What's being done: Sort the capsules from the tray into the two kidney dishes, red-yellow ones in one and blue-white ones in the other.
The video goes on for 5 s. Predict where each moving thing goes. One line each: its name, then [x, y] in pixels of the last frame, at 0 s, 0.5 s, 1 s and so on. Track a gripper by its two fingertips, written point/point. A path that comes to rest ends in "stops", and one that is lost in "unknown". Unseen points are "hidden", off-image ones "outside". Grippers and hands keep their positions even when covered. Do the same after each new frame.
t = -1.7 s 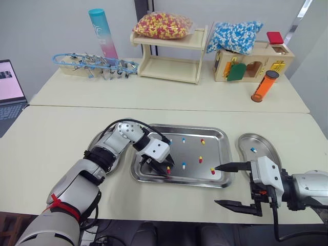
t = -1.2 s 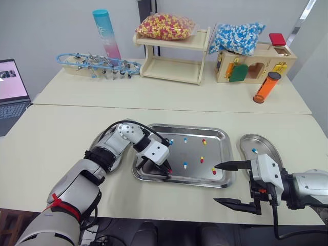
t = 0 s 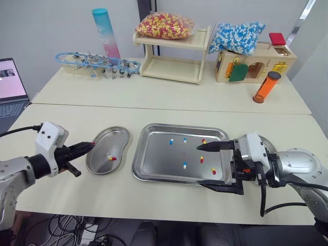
red-yellow capsule: [93, 143] [107, 147] [119, 150] stops
left gripper: [94, 142]/[95, 145] [80, 143]/[92, 150] [70, 145]/[89, 156] [70, 155]/[90, 165] [71, 164]/[92, 175] [76, 170]/[97, 181] [93, 169]/[113, 182] [105, 162]/[125, 177] [108, 160]/[128, 175] [112, 160]/[132, 176] [115, 160]/[134, 176]
right gripper: [196, 148]/[196, 182] [195, 148]/[196, 182] [201, 150]/[201, 182] [231, 154]/[227, 183] [261, 159]/[252, 185] [279, 161]/[268, 185] [259, 152]/[251, 177] [236, 144]/[231, 173] [206, 146]/[201, 169] [179, 136]/[172, 148] [172, 138]/[166, 147]

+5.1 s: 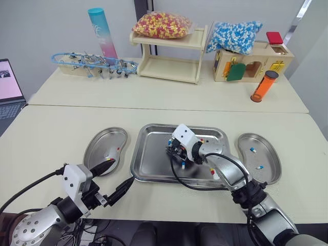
blue-white capsule: [170, 142] hidden hidden hidden [188, 135] [240, 146] [261, 161] [253, 160] stops
left gripper: [116, 160]/[135, 176] [118, 161]/[137, 178] [121, 160]/[139, 178] [123, 159]/[141, 179] [130, 159]/[145, 181] [148, 158]/[157, 187] [157, 154]/[164, 187] [152, 155]/[160, 185] [118, 158]/[131, 179] [75, 163]/[98, 175] [69, 170]/[92, 180]
right gripper: [172, 138]/[166, 148] [170, 140]/[165, 146] [172, 137]/[169, 141] [175, 133]/[172, 137] [189, 133]/[187, 135] [242, 144]/[239, 147] [263, 158]/[259, 161] [272, 150]/[253, 162] [251, 149]/[242, 172] [283, 167]/[271, 189] [289, 159]/[276, 179]

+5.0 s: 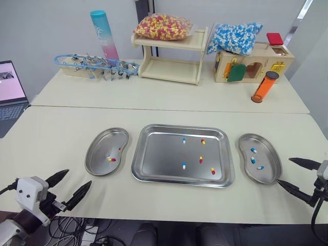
blue-white capsule: [184, 166] [184, 166] [184, 166] [184, 166] [184, 166] [184, 166] [185, 165] [190, 160] [249, 160] [260, 174] [259, 177]
left gripper: [69, 170]/[92, 180] [76, 170]/[96, 183] [106, 168]/[122, 188] [127, 164]/[140, 188] [136, 161]/[148, 187] [138, 162]/[150, 188] [140, 162]/[151, 189] [145, 164]/[155, 193] [158, 160]/[166, 192] [163, 158]/[170, 191] [133, 152]/[147, 175]
right gripper: [289, 159]/[276, 179] [287, 163]/[279, 184] [255, 153]/[250, 179] [219, 155]/[218, 175] [192, 158]/[191, 171] [181, 159]/[180, 171] [181, 159]/[181, 168] [187, 156]/[187, 163] [246, 156]/[243, 161] [267, 154]/[256, 167] [266, 150]/[254, 170]

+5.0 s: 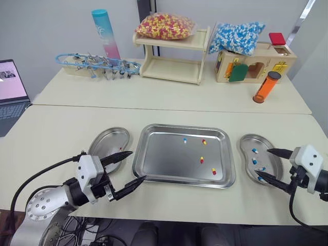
blue-white capsule: [184, 140] [184, 140] [184, 140] [184, 140] [184, 140] [184, 140] [184, 140] [194, 139] [207, 137] [223, 145] [241, 161]
left gripper: [133, 152]/[147, 175] [84, 157]/[108, 168] [75, 163]/[101, 172] [95, 161]/[119, 173] [117, 156]/[137, 172] [122, 157]/[142, 175] [122, 158]/[142, 177] [129, 160]/[146, 183] [138, 163]/[151, 190] [146, 161]/[158, 190] [154, 157]/[165, 187]
right gripper: [266, 150]/[254, 170] [300, 169]/[288, 190] [298, 161]/[286, 181] [254, 135]/[243, 155] [214, 132]/[204, 148] [189, 136]/[181, 146] [184, 137]/[178, 146] [194, 136]/[190, 143] [208, 134]/[205, 139] [227, 138]/[222, 145] [250, 146]/[240, 158]

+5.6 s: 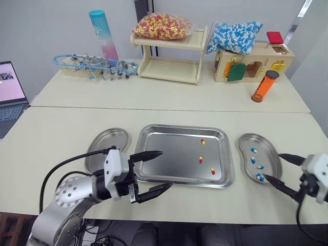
left gripper: [163, 152]/[174, 183] [95, 162]/[118, 173] [53, 178]/[79, 182] [47, 176]/[73, 181] [55, 165]/[79, 175] [114, 145]/[128, 167] [148, 142]/[159, 165] [165, 147]/[176, 169] [169, 156]/[176, 179] [168, 151]/[173, 172] [176, 147]/[184, 165]
right gripper: [277, 155]/[262, 174] [278, 167]/[266, 190] [297, 167]/[283, 187] [296, 164]/[283, 183] [290, 164]/[278, 185] [261, 164]/[253, 191] [255, 163]/[246, 188] [252, 165]/[242, 190] [248, 166]/[239, 191] [244, 164]/[235, 189] [242, 162]/[233, 188]

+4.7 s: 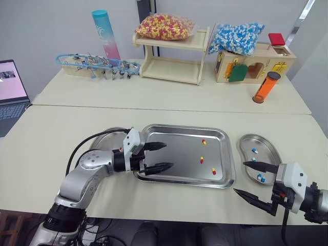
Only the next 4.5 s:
red-yellow capsule: [201, 160] [201, 160] [201, 160] [201, 160] [201, 160] hidden hidden hidden [117, 152] [117, 152]
left gripper: [167, 145]/[174, 164] [182, 148]/[191, 166] [194, 149]/[203, 166] [199, 150]/[206, 167] [202, 149]/[206, 165] [192, 144]/[195, 155] [183, 139]/[185, 146] [141, 137]/[143, 140] [108, 138]/[115, 142] [82, 134]/[99, 140]
right gripper: [242, 163]/[233, 188] [242, 162]/[232, 187] [241, 161]/[231, 186] [239, 161]/[229, 185] [238, 159]/[227, 185] [236, 157]/[226, 183] [235, 155]/[225, 181] [223, 150]/[216, 179] [213, 151]/[209, 183] [211, 152]/[209, 184]

